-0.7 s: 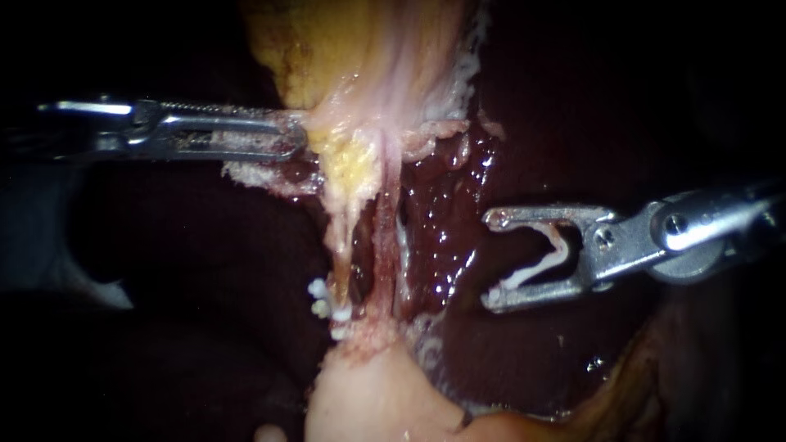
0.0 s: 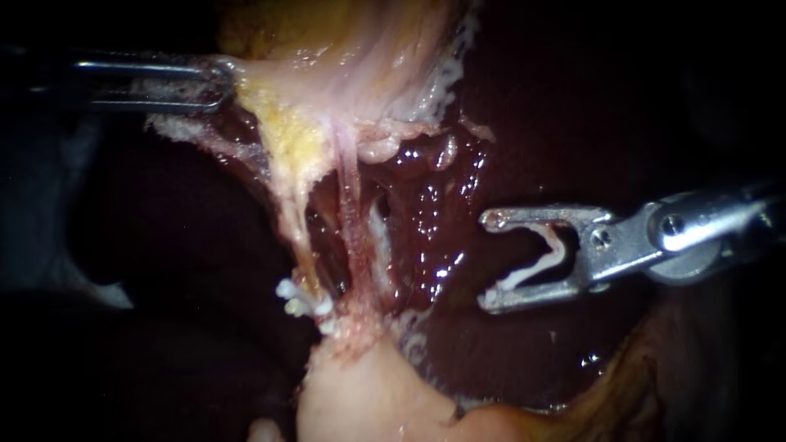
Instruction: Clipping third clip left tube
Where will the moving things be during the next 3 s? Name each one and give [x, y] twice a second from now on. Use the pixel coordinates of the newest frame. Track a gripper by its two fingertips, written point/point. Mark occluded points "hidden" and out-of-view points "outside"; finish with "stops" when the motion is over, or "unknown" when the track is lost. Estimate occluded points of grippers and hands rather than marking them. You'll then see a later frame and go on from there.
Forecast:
white surgical clip: [532, 258] [445, 276] [411, 264] [378, 252] [321, 255] [289, 243] [288, 232]
right gripper: [483, 220]/[480, 302] [394, 244]/[388, 327] [361, 234]/[359, 310] [328, 224]/[330, 293] [273, 227]/[271, 298] [245, 212]/[235, 280] [243, 204]/[227, 268]

